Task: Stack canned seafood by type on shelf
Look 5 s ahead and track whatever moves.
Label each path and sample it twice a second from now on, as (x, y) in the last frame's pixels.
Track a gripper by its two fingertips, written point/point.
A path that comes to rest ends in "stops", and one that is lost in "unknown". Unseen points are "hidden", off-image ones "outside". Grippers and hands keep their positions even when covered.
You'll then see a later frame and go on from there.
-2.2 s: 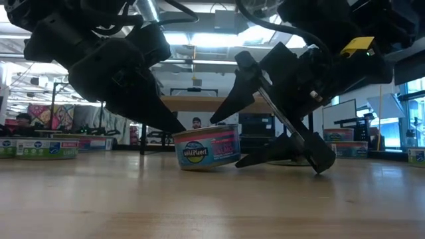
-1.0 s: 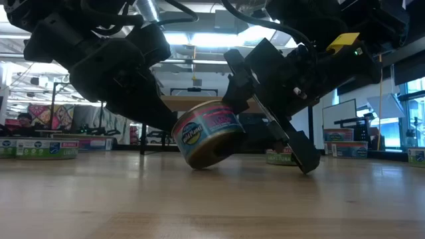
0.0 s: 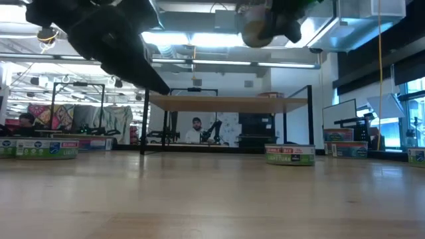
blue and pink salmon can: (257, 29) (270, 59) (272, 72) (272, 81) (273, 82) (274, 81) (275, 83) (273, 86) stops
robot's left gripper: (168, 93)/(168, 93) (171, 94)/(170, 93) (171, 93)/(171, 93) (171, 93)/(171, 93) (171, 93)/(171, 93) (171, 93)/(171, 93) (170, 94)/(170, 94) (170, 94)/(170, 94) (172, 92)/(172, 92) (174, 91)/(173, 90) (182, 95)/(184, 91)
robot's right gripper: (260, 40)/(261, 31) (275, 69)/(277, 63) (273, 87)/(274, 80) (275, 91)/(276, 81) (280, 92)/(278, 81) (284, 88)/(282, 77) (289, 90)/(285, 80) (287, 89)/(284, 78) (291, 71)/(289, 61) (312, 54)/(302, 60) (310, 117)/(301, 118)

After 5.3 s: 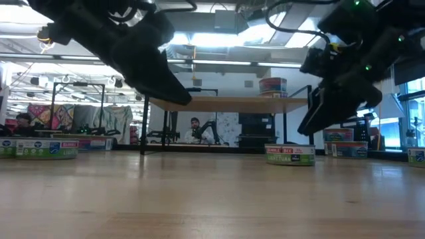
green and white tuna can: (290, 155) (281, 155) (243, 155) (240, 155) (240, 155) (241, 155) (252, 155) (258, 153) stops
robot's left gripper: (187, 105)/(190, 102) (189, 119)/(192, 117) (187, 118)/(190, 116) (190, 113)/(193, 109) (194, 110)/(197, 106) (194, 111)/(197, 108) (194, 111)/(197, 108) (194, 111)/(197, 107) (207, 109)/(206, 112) (244, 130)/(234, 150) (249, 145)/(235, 171)
robot's right gripper: (302, 134)/(298, 133) (280, 147)/(277, 147) (242, 142)/(240, 142) (265, 132)/(260, 133) (255, 135)/(253, 136) (262, 151)/(260, 151) (273, 151)/(270, 152) (279, 151)/(275, 151) stops

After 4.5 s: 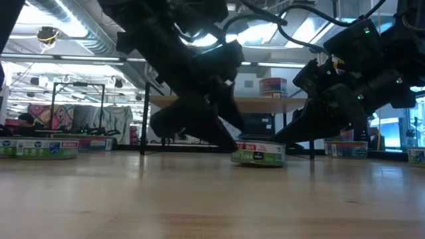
robot's left gripper: (244, 130)/(234, 150) (249, 145)/(235, 171) (252, 141)/(240, 167) (258, 135)/(246, 162) (256, 140)/(243, 166) (254, 142)/(242, 168) (254, 143)/(241, 169) (256, 142)/(243, 168) (256, 142)/(243, 168) (256, 142)/(244, 167) (253, 140)/(242, 165)
robot's right gripper: (279, 151)/(275, 151) (279, 152)/(275, 152) (280, 154)/(276, 154) (279, 157)/(275, 157) (276, 152)/(273, 153) (269, 127)/(267, 131) (285, 141)/(285, 140) (284, 146)/(285, 143) (278, 137)/(278, 138) (280, 151)/(283, 150) (282, 153)/(284, 152)

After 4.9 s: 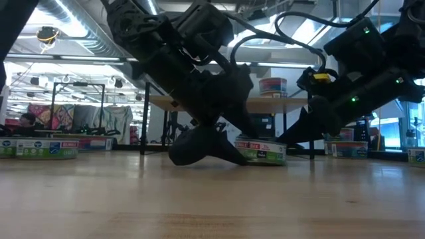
green and white tuna can: (260, 152) (260, 149) (261, 141) (231, 86) (203, 49) (191, 68) (188, 83) (183, 90) (181, 94) stops
robot's left gripper: (254, 140)/(243, 165) (259, 142)/(247, 169) (257, 144)/(252, 157) (241, 89)/(240, 99) (195, 51)/(197, 57) (194, 63)/(195, 69) (185, 82)/(185, 88) (178, 89)/(179, 95) (182, 91)/(182, 98) (185, 80)/(186, 88) (184, 91)/(185, 95)
robot's right gripper: (282, 153)/(284, 152) (282, 154)/(285, 153) (280, 151)/(283, 150) (275, 122)/(277, 126) (274, 122)/(277, 125) (276, 125)/(278, 127) (279, 132)/(282, 133) stops

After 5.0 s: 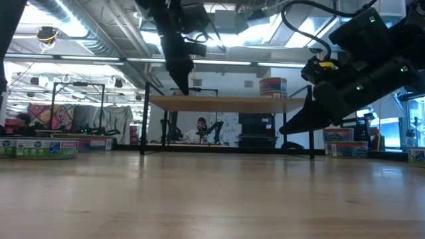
green and white tuna can: (47, 149) (47, 149) (47, 149) (47, 149) (47, 149) (47, 149) (66, 149) (115, 151) (166, 154) (215, 155) (225, 155)
robot's left gripper: (184, 91)/(185, 95) (179, 92)/(182, 96) (182, 83)/(185, 87) (159, 56)/(159, 54) (92, 88)/(89, 88) (51, 122)/(48, 126) (58, 142)/(56, 142) (115, 143)/(114, 143) (167, 147)/(166, 148) (216, 146)/(216, 147) (221, 118)/(220, 117)
robot's right gripper: (279, 132)/(282, 133) (279, 132)/(282, 133) (279, 132)/(282, 133) (279, 131)/(281, 132) (278, 130)/(280, 131) (278, 129)/(279, 130) (277, 128)/(279, 129) (277, 127)/(279, 129) (274, 122)/(276, 125) (273, 119)/(274, 122) (271, 115)/(273, 119)

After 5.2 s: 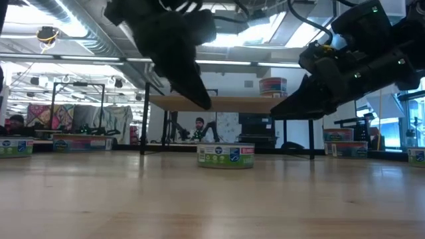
green and white tuna can: (226, 155) (226, 155) (226, 155) (226, 155) (224, 155) (220, 155) (216, 154) (212, 153) (211, 153) (208, 152) (205, 151)
robot's left gripper: (207, 108)/(206, 103) (171, 141)/(165, 138) (193, 134)/(190, 130) (213, 136)/(214, 133) (207, 146)/(207, 146) (192, 153)/(191, 153) (191, 154)/(190, 154) (187, 155)/(186, 156) (186, 155)/(185, 156) (179, 155)/(178, 155) (179, 154)/(178, 155)
robot's right gripper: (271, 112)/(271, 117) (267, 126)/(265, 135) (265, 134)/(263, 139) (264, 134)/(263, 139) (264, 134)/(263, 139) (261, 130)/(266, 143) (259, 122)/(276, 156) (238, 126)/(265, 161) (224, 130)/(255, 164) (209, 132)/(242, 169) (193, 131)/(225, 170)

